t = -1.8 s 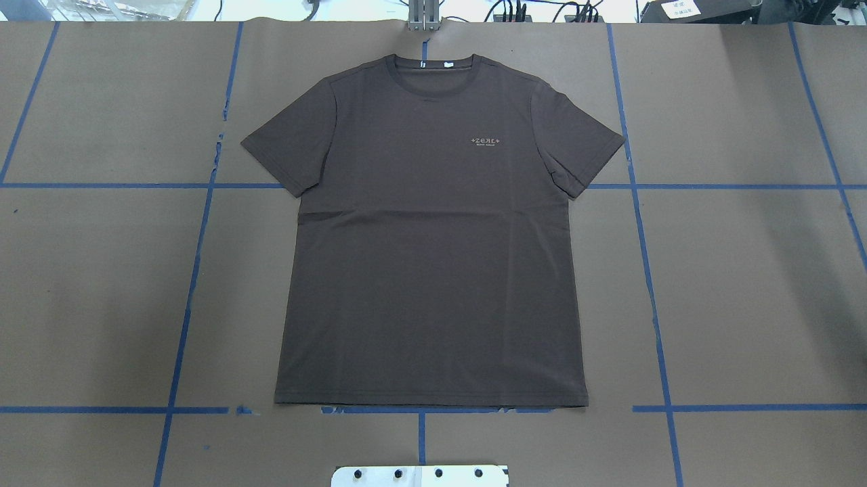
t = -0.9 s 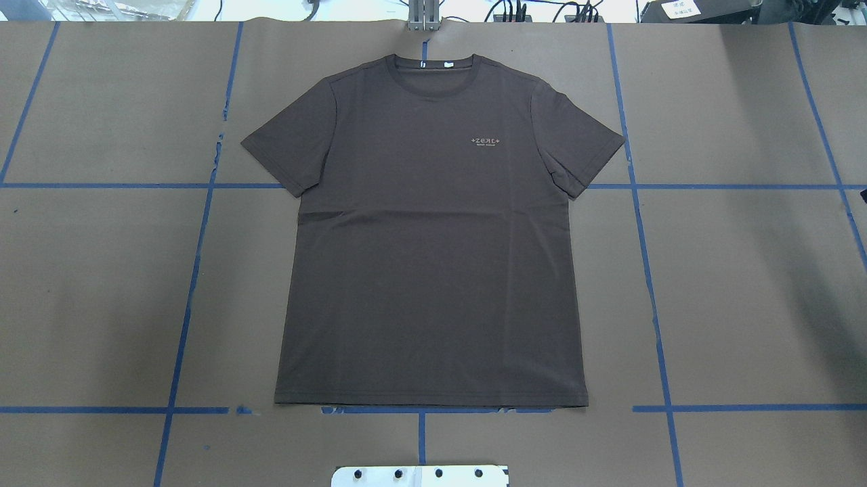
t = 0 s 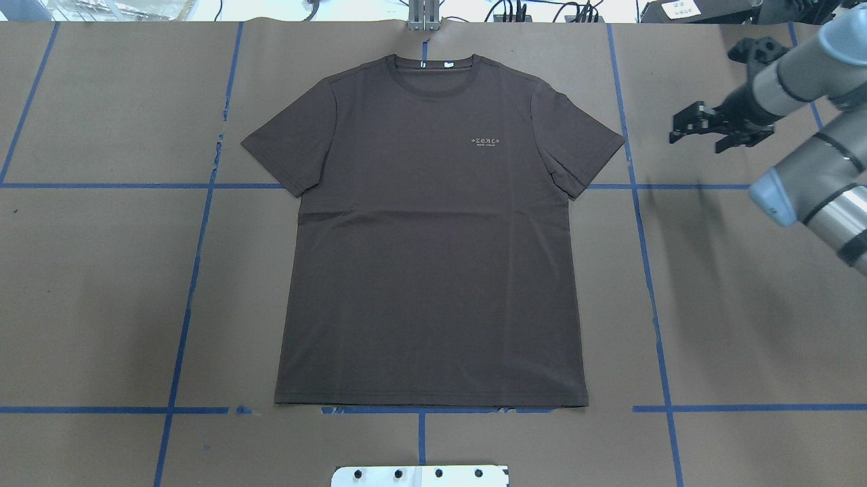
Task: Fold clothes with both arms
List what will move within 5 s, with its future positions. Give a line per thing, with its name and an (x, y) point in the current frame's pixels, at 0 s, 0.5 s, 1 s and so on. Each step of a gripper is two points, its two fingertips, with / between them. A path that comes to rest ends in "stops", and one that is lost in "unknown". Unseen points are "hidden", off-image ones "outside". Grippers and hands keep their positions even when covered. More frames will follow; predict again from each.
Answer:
robot's left gripper: outside outside outside outside outside outside outside outside (70, 150)/(113, 152) (172, 164)/(220, 155) (205, 150)/(248, 138)
robot's right gripper: (672, 141)/(714, 150) (612, 131)/(650, 144) (600, 131)/(632, 142) (605, 136)/(625, 143) (612, 137)/(613, 138) (556, 124)/(557, 124) (522, 117)/(523, 118) (505, 116)/(518, 121) (497, 114)/(536, 130) (567, 121)/(609, 141) (638, 119)/(678, 140)

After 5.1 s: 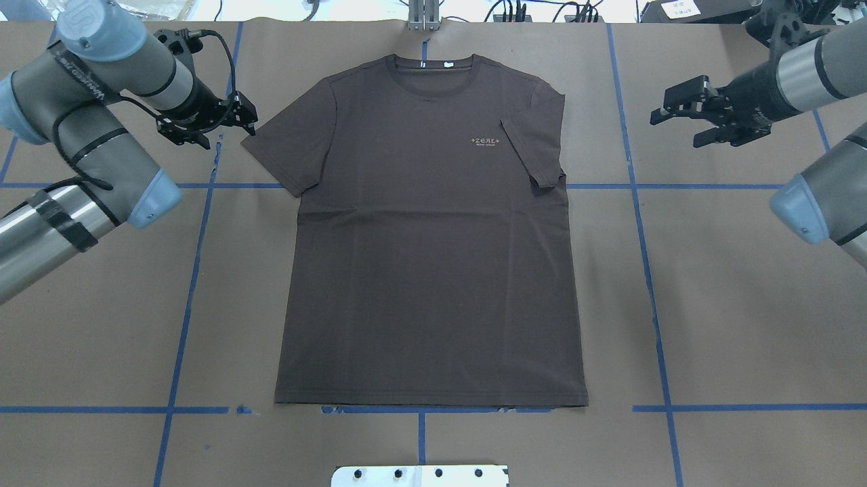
robot's left gripper: (210, 145)/(252, 133) (221, 136)/(258, 127) (232, 138)/(262, 132) (238, 138)/(263, 132) (236, 140)/(261, 134) (234, 143)/(257, 138) (239, 147)/(259, 143) (259, 146)/(260, 146) (290, 141)/(291, 141) (338, 142)/(339, 142) (352, 133)/(354, 132)
robot's right gripper: (650, 121)/(690, 142) (670, 128)/(708, 148) stops

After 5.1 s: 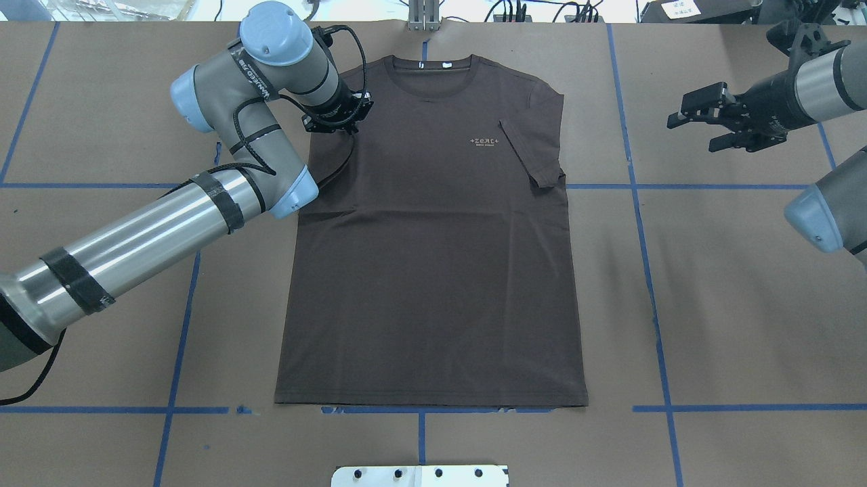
robot's left gripper: (353, 131)/(355, 130) (351, 141)/(372, 130) (341, 177)/(375, 158) (336, 189)/(370, 171) (333, 196)/(367, 179) (335, 202)/(368, 185) (336, 206)/(369, 189) (338, 208)/(372, 191) (319, 257)/(355, 238) (310, 355)/(348, 334) (280, 400)/(319, 378)
robot's right gripper: (668, 124)/(706, 145) (626, 130)/(664, 156) (539, 211)/(577, 242) (511, 322)/(556, 353) (547, 370)/(590, 401) (557, 389)/(596, 416) (567, 392)/(596, 413) (582, 399)/(584, 400) stops

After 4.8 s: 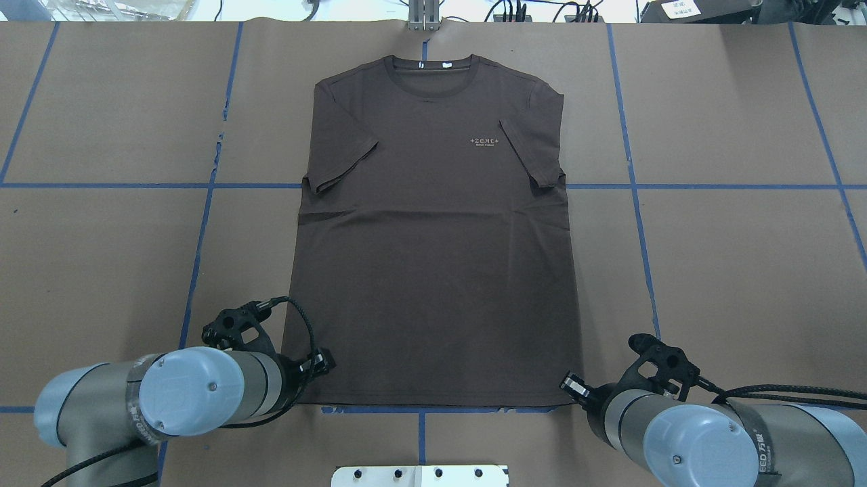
dark brown T-shirt: (433, 239) (433, 239) (433, 239) (433, 239) (433, 239) (433, 239) (433, 239) (433, 243) (439, 266) (449, 276) (448, 240)
robot's left gripper: (287, 389)/(327, 368) (277, 407)/(315, 386) (276, 408)/(310, 389) (278, 405)/(304, 392) (278, 405)/(302, 392) (268, 406)/(293, 392) (280, 401)/(284, 399) (289, 408)/(289, 407) (295, 416)/(296, 416) (301, 424)/(302, 423) (306, 319)/(307, 318)
robot's right gripper: (581, 396)/(582, 397) (581, 398)/(582, 399) (580, 399)/(582, 399) (579, 399)/(580, 400) (578, 399)/(579, 400) (577, 399)/(578, 400) (577, 399)/(578, 400) (577, 398)/(578, 399) (592, 431)/(593, 431) (610, 407)/(611, 408) (578, 265)/(579, 266)

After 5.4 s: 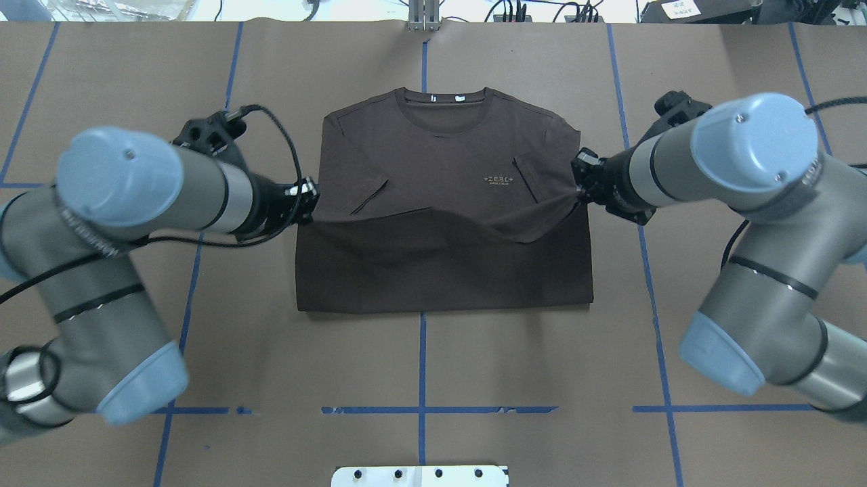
dark brown T-shirt: (446, 207) (446, 190) (444, 183) (446, 178) (446, 177) (446, 176) (446, 176) (446, 176) (446, 176) (445, 176) (459, 199)
robot's left gripper: (307, 222)/(308, 221) (315, 152)/(316, 151) (312, 115)/(313, 115) (310, 104)/(311, 104) (312, 106)/(319, 103) (301, 110)/(326, 99) (288, 117)/(312, 106) (285, 121)/(310, 109) (285, 121)/(310, 110) (287, 121)/(312, 109) (292, 116)/(318, 104)
robot's right gripper: (583, 197)/(583, 198) (587, 143)/(587, 143) (575, 119)/(576, 120) (582, 121)/(582, 122) (576, 119)/(579, 121) (554, 122)/(579, 141) (548, 198)/(577, 225) (557, 219)/(585, 245) (568, 224)/(593, 248) (577, 237)/(582, 240) (585, 248)/(585, 248)

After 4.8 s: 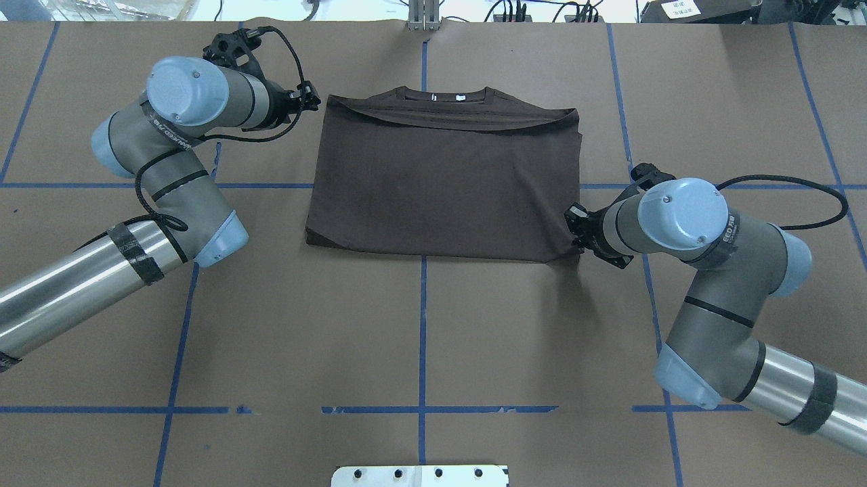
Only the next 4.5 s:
dark brown T-shirt: (444, 177) (488, 241) (520, 295) (523, 323) (523, 323) (523, 323) (523, 323) (520, 318) (488, 288) (452, 255)
robot's left gripper: (290, 118)/(315, 106) (296, 115)/(322, 102) (317, 131)/(343, 116) (328, 183)/(355, 162) (344, 267)/(368, 252) (353, 289)/(374, 278) (357, 282)/(373, 274) (362, 265)/(363, 264) (343, 170)/(344, 169) (357, 115)/(359, 114)
robot's right gripper: (579, 242)/(579, 242) (620, 292)/(621, 293) (611, 447)/(612, 448) (576, 429)/(613, 447) (582, 297)/(628, 333) (586, 274)/(630, 312) (590, 275)/(633, 312) (589, 275)/(633, 312) (579, 274)/(623, 311) (532, 269)/(574, 305)

